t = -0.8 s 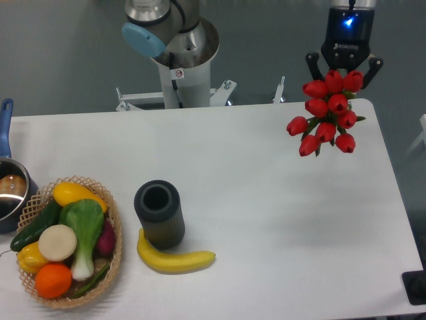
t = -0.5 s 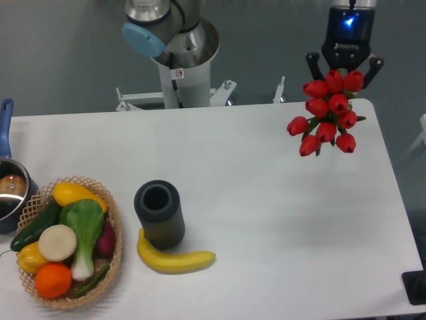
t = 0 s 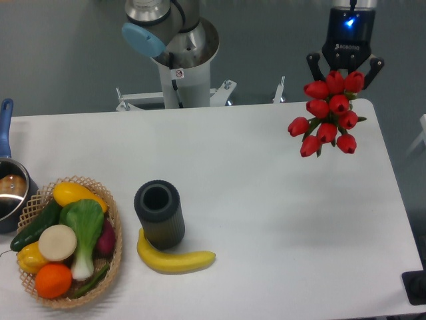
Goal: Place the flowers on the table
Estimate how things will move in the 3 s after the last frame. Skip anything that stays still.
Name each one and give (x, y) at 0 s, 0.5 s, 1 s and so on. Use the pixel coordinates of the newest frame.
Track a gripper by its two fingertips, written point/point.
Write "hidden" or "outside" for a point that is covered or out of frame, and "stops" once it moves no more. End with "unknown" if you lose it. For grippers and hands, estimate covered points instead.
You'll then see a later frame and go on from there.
red tulip bouquet: (331, 106) (314, 145) (300, 181) (286, 212) (281, 234) (283, 245) (283, 245)
gripper: (345, 108)/(328, 106) (319, 143)/(303, 138) (317, 176)/(303, 171) (299, 210)/(285, 204) (291, 230)/(275, 222) (320, 224)/(281, 207) (370, 162)/(325, 150)

